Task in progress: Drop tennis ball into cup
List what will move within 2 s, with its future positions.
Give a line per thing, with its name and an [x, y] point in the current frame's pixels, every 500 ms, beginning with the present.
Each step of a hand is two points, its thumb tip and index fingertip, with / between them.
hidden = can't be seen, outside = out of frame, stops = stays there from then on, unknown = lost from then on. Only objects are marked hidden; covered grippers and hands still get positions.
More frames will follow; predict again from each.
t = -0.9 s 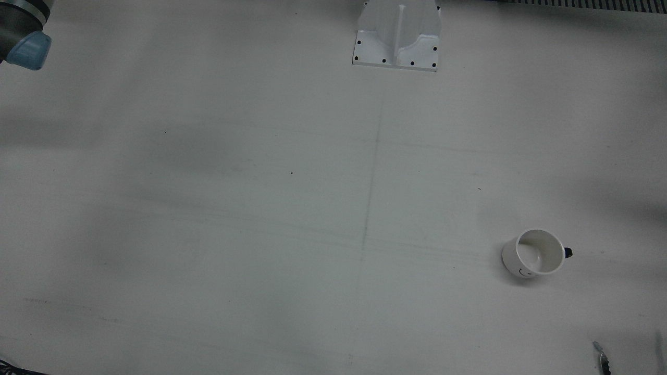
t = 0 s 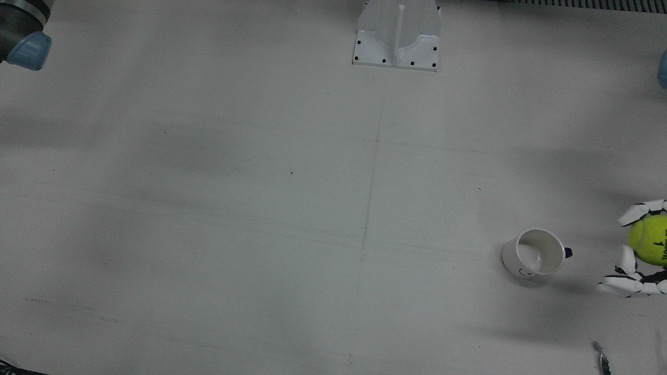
yellow-green tennis ball: [653, 240] [618, 230] [598, 226] [588, 227] [578, 227]
black and white robot hand: [621, 222]/[604, 280] [586, 212]/[565, 268] [573, 211]/[552, 273] [573, 215]/[556, 288] [574, 220]/[560, 304]

